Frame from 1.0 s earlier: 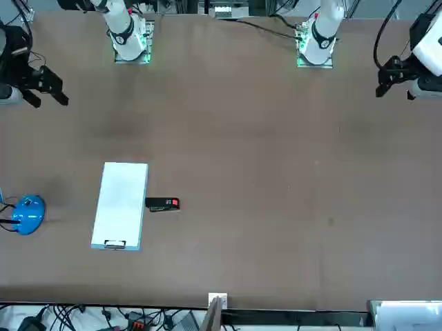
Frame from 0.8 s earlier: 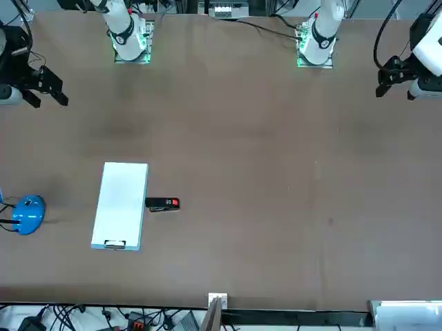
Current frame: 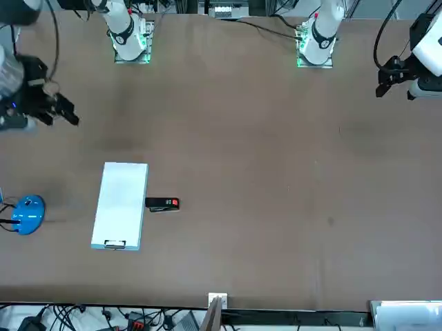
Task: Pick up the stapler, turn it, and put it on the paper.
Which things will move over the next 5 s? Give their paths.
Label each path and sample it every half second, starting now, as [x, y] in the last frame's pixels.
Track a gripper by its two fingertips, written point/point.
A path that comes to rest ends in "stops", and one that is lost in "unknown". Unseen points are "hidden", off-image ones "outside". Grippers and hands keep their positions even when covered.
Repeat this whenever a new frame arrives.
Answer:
left gripper: [50, 124]/[77, 124] [91, 157]/[114, 164] [124, 186]/[137, 200] [141, 196]/[143, 214] [151, 198]/[150, 220] [155, 199]/[153, 222] [157, 200]/[155, 223] [157, 199]/[156, 217] [157, 200]/[156, 215] [156, 202]/[156, 214] [150, 203]/[152, 214]

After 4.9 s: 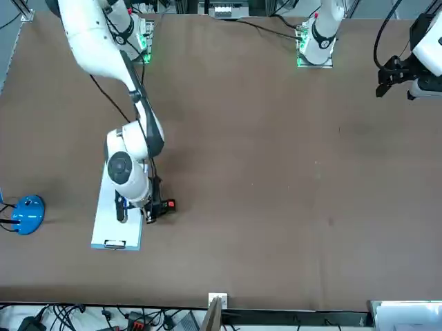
black stapler with red mark: [159, 208] [146, 199] [134, 190] [126, 192] [117, 193] stops
left gripper: [153, 205]/[155, 217] [141, 198]/[146, 207] [128, 190]/[137, 197] [120, 193]/[129, 198] [112, 196]/[122, 198] [111, 199]/[121, 200] [112, 199]/[122, 201] [112, 198]/[123, 200] [108, 198]/[123, 199] [96, 196]/[115, 196] [84, 195]/[106, 193]

